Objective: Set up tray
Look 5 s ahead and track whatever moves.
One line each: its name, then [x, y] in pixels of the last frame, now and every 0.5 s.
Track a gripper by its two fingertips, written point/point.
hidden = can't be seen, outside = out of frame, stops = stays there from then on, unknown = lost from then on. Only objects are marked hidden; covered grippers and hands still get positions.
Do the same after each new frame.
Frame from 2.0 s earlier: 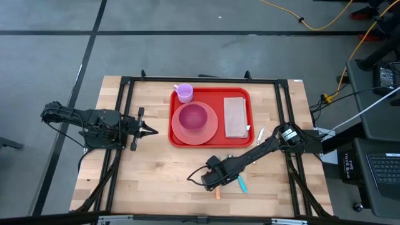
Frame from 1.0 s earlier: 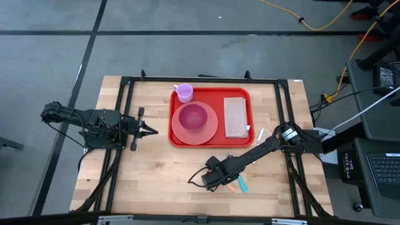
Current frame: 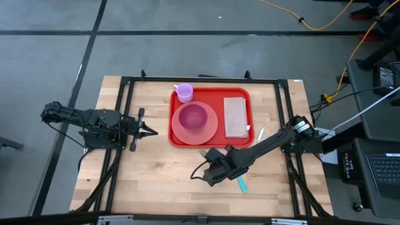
fork with orange handle: [214, 165] [218, 153] [218, 147] [218, 141] [217, 136] [216, 133] [216, 132] [216, 131] [220, 127] [231, 117] [236, 116]
robot's left gripper: [158, 134]/[158, 134] [158, 134]/[158, 134] [159, 132]/[159, 132] [159, 123]/[159, 123] stops
robot's right gripper: [213, 163]/[214, 162] [217, 152]/[218, 151] [218, 143]/[219, 141] [215, 138]/[215, 137] [213, 133]/[213, 131] [213, 130]/[213, 129] [212, 129]/[213, 127] [212, 128]/[213, 127] [214, 125]/[215, 123] [227, 115]/[228, 114] [234, 115]/[236, 115]

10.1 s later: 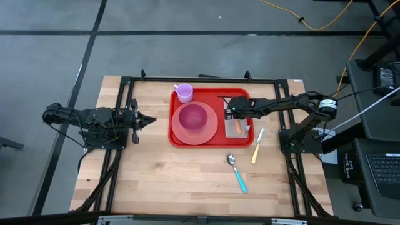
robot's right gripper: [234, 114]/[236, 113] [234, 114]/[236, 113] [234, 114]/[236, 113] [233, 114]/[237, 113] [231, 111]/[235, 110] [221, 111]/[224, 107] [221, 119]/[223, 114] [228, 133]/[228, 132] [226, 157]/[226, 157] [231, 176]/[231, 176] [232, 175]/[232, 175]

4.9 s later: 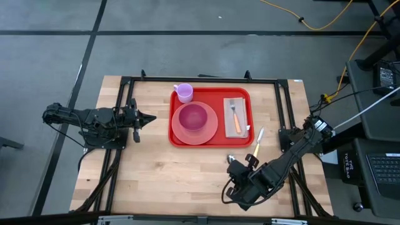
spoon with turquoise handle: [238, 174] [238, 174] [238, 174] [238, 174] [238, 174] [238, 174] [238, 174] [238, 173] [236, 173] [231, 169] [225, 164]
robot's right gripper: [232, 175]/[232, 175] [236, 172]/[237, 170] [238, 173]/[240, 171] [240, 175]/[241, 173] [236, 178]/[238, 175] [234, 176]/[239, 171] [236, 176]/[241, 171] [237, 177]/[241, 172] [237, 176]/[239, 174] [232, 176]/[234, 174] [225, 166]/[226, 164]

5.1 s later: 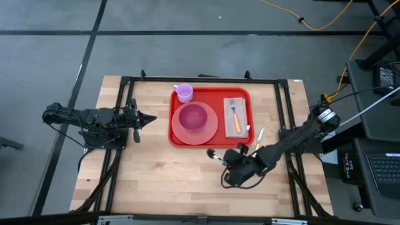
spoon with turquoise handle: [224, 162] [218, 157] [216, 151] [213, 142] [217, 123] [224, 114] [226, 112] stops
robot's left gripper: [157, 117]/[157, 118] [157, 117]/[157, 118] [157, 117]/[157, 118] [157, 118]/[157, 118] [157, 117]/[157, 118] [157, 117]/[157, 118] [154, 119]/[154, 119] [150, 126]/[150, 126] [154, 126]/[154, 126] [156, 123]/[156, 124] [158, 122]/[158, 123]
robot's right gripper: [224, 164]/[225, 162] [216, 158]/[217, 156] [214, 155]/[215, 153] [210, 144]/[211, 142] [215, 124]/[216, 123] [223, 115]/[225, 114] [225, 114]/[227, 114] stops

